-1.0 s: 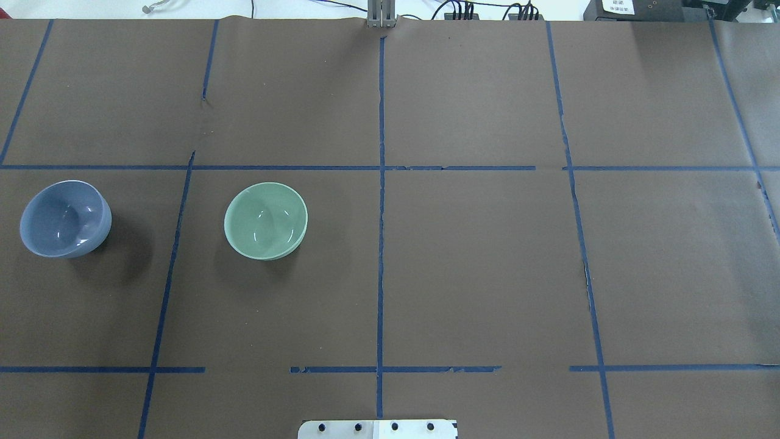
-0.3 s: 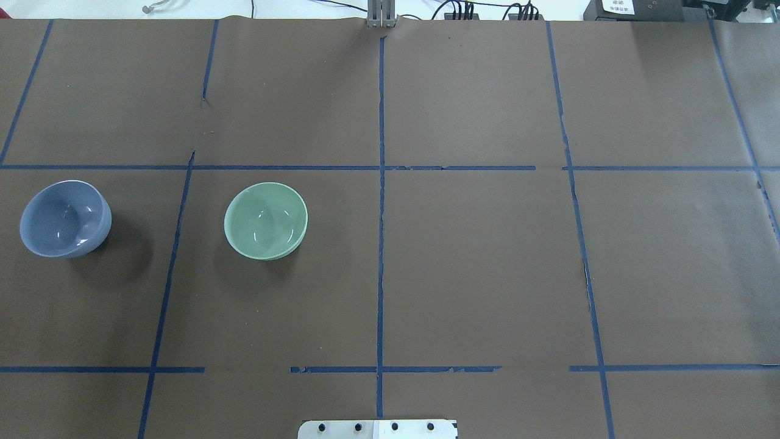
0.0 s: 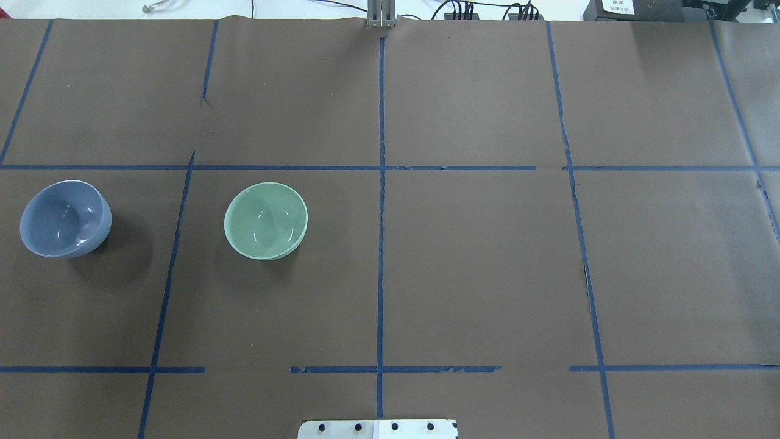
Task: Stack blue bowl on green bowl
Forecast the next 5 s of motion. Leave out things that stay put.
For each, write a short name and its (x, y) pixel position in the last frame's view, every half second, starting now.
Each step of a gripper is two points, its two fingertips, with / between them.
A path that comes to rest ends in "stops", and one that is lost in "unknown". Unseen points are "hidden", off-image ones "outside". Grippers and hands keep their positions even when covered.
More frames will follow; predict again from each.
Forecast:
blue bowl: (66, 220) (66, 220) (66, 220) (66, 220) (66, 220) (66, 220) (66, 220) (65, 217) (48, 183) (38, 132) (100, 146)
robot's left gripper: outside outside outside/(3, 196) outside/(34, 211) (0, 220)/(45, 218) (3, 222)/(47, 222) (17, 223)/(44, 223) (35, 219)/(37, 219) (4, 185)/(7, 185) outside (36, 154)/(39, 153)

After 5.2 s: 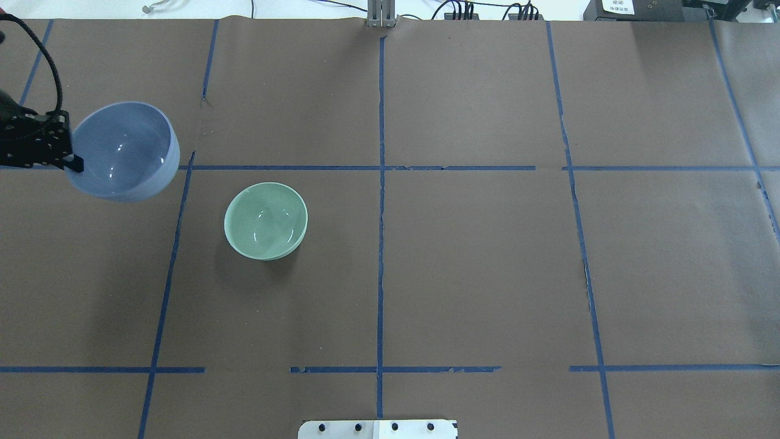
blue bowl: (123, 151) (207, 178) (247, 193) (267, 215) stops
robot's left gripper: (80, 168)/(82, 167) (167, 193)/(169, 192) (213, 208)/(215, 208) (223, 217)/(226, 216) (213, 221)/(247, 210) (155, 163)/(204, 155) (26, 88)/(80, 103) outside outside outside outside

